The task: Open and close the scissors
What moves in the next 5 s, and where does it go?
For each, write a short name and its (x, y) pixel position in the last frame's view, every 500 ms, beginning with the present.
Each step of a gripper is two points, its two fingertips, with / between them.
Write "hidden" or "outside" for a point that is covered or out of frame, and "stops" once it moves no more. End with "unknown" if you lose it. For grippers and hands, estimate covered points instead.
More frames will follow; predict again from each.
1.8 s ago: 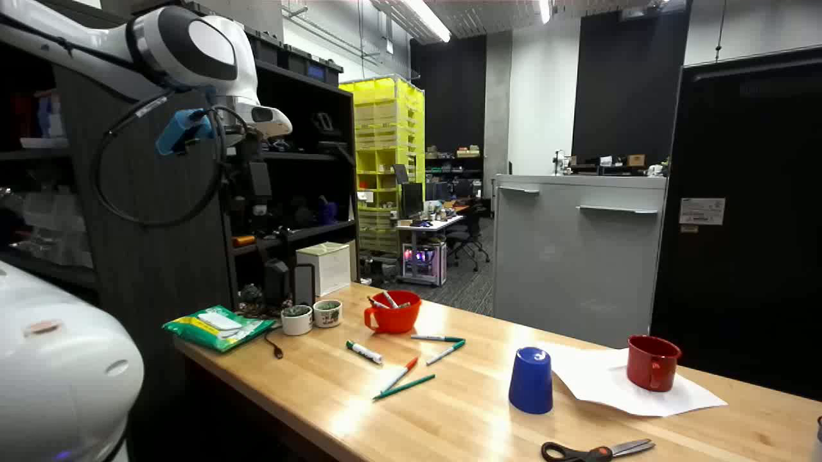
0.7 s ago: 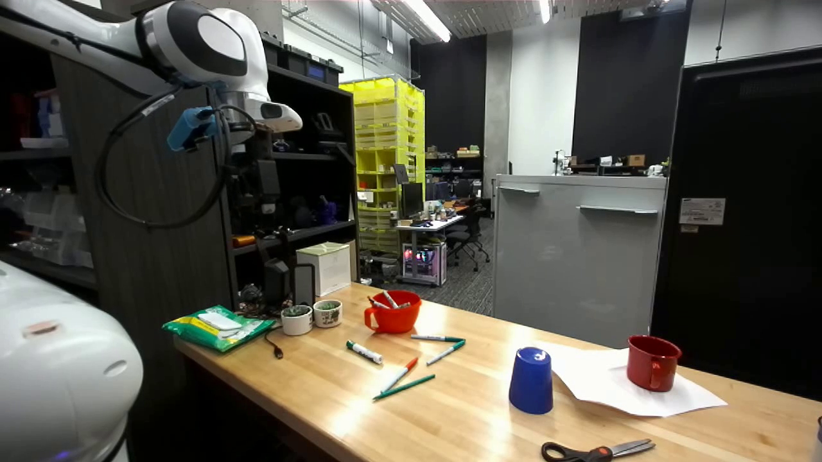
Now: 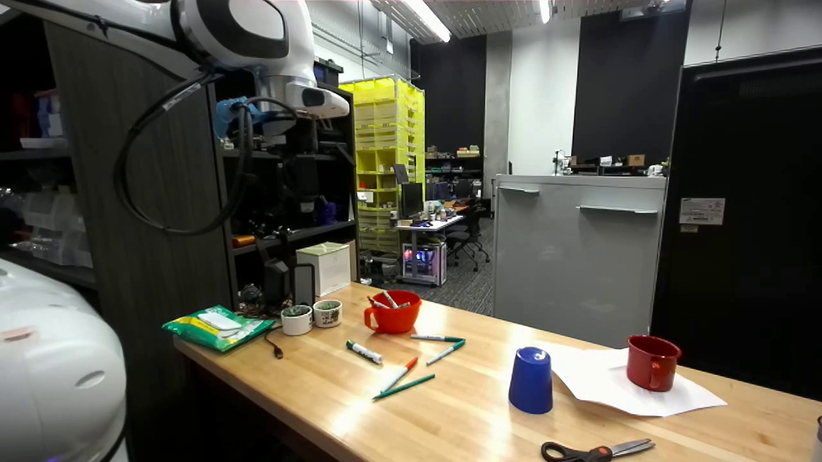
gripper: (309, 230)/(296, 226) (360, 231)/(340, 225) (399, 244)/(377, 230) (400, 244)/(377, 230) (419, 254)/(394, 238) (458, 280)/(427, 261) (510, 298)/(471, 280) (537, 333)/(495, 311) (556, 367)/(513, 340) (571, 386)/(525, 356) (567, 392)/(522, 362)

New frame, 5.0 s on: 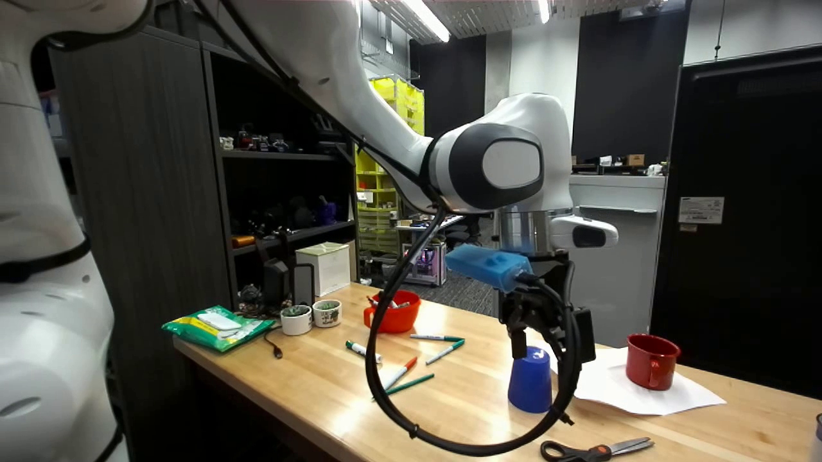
gripper: (567, 392)/(522, 362) (563, 428)/(520, 393) (572, 444)/(531, 406) (582, 455)/(542, 415) outside/(549, 427) outside/(559, 443) outside/(558, 444) outside/(557, 444) outside/(560, 443) outside/(559, 443) (575, 461)/(565, 451)

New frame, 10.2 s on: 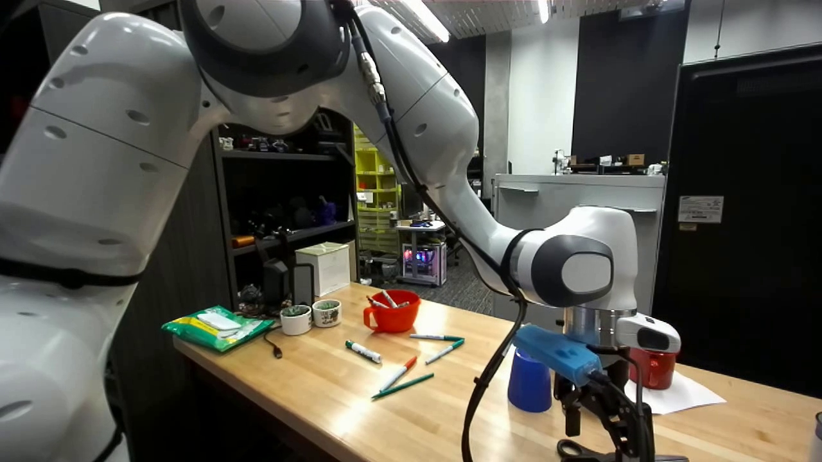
gripper: outside/(574, 439) outside/(566, 431) (587, 461)/(571, 444) (586, 461)/(567, 442) outside/(566, 449) outside/(568, 453) outside/(572, 451) outside/(573, 449) outside/(573, 449) outside/(566, 441) outside/(563, 438)

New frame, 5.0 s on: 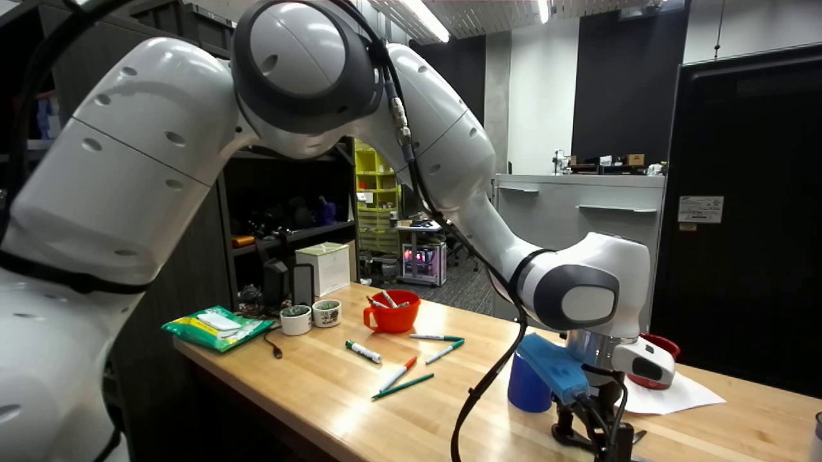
gripper: outside/(563, 438) outside/(567, 439) (580, 454)/(569, 440) outside/(565, 435) outside/(563, 433) (580, 450)/(568, 435) (584, 454)/(569, 435) outside/(565, 432) outside/(565, 431) (577, 444)/(568, 433) (578, 446)/(568, 434)

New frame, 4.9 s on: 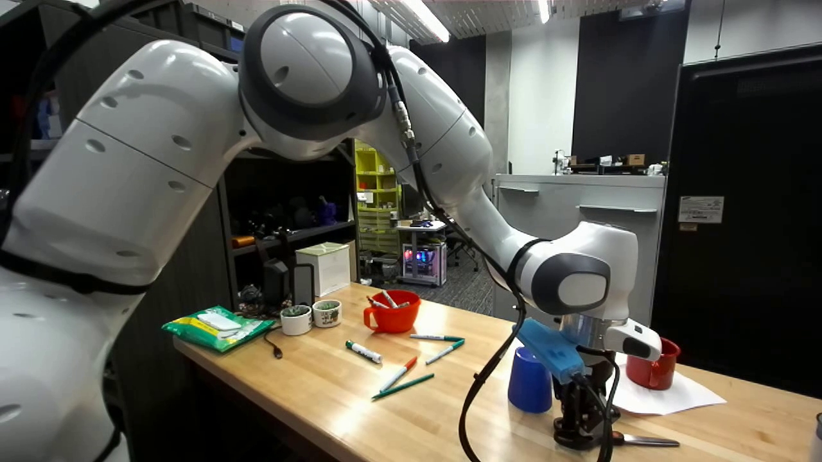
gripper: (578, 445)/(568, 434) (579, 446)/(570, 436) (582, 449)/(571, 436) (581, 448)/(572, 437) (587, 455)/(573, 438) (588, 454)/(577, 440) (597, 456)/(580, 435) (599, 447)/(584, 429) (602, 437)/(585, 420) (603, 425)/(581, 408) (574, 401)/(534, 377)

